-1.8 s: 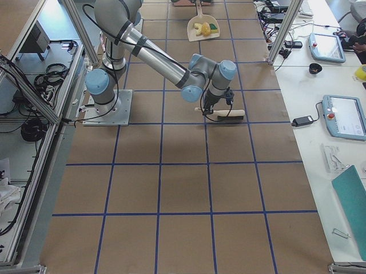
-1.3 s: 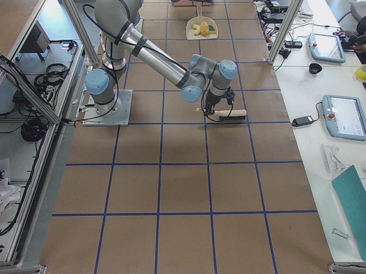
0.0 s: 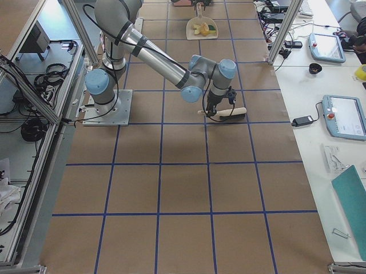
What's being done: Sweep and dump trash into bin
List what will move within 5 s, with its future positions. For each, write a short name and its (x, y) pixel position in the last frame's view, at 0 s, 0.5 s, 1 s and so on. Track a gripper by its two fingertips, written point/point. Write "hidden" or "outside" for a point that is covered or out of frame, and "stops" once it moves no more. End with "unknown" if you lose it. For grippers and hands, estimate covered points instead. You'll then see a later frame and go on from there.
robot's left gripper: (196, 11)/(204, 11) (197, 12)/(205, 12) (197, 13)/(204, 13) (199, 14)/(203, 14) (200, 15)/(204, 15) (202, 11)/(206, 11) outside outside outside outside outside
robot's right gripper: (208, 111)/(208, 117) (215, 109)/(216, 118) (217, 100)/(219, 112) (213, 86)/(215, 99) (211, 80)/(213, 93) (208, 72)/(209, 84) (203, 60)/(203, 73) (200, 47)/(198, 59) (198, 39)/(196, 52) (196, 35)/(195, 47) (194, 33)/(193, 45)

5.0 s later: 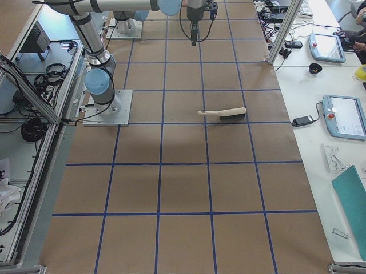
robot's right gripper: (195, 34)/(194, 45) (198, 38)/(197, 49) (201, 44)/(200, 56) (201, 43)/(200, 55) (200, 42)/(200, 54) (202, 40)/(202, 52) (201, 38)/(201, 51) stops

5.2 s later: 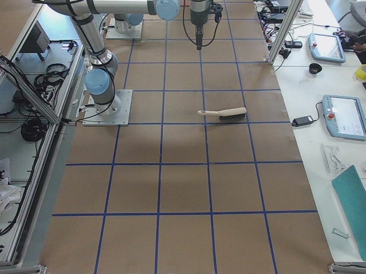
beige dustpan: hidden hidden hidden hidden (224, 7) (228, 14) (223, 21) (217, 29) stops
robot's left gripper: outside outside outside outside outside (222, 3)/(226, 3) (221, 11)/(225, 12) (214, 13)/(218, 14) (217, 14)/(220, 15) (215, 16)/(219, 17) (213, 18)/(217, 19)

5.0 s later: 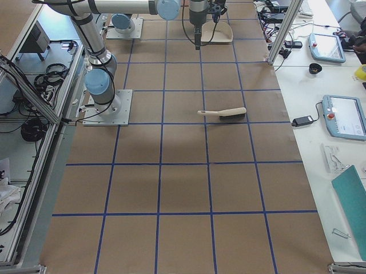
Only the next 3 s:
robot's left gripper: (213, 18)/(217, 19) (213, 16)/(220, 17) (213, 7)/(225, 7) outside outside outside outside/(206, 3)

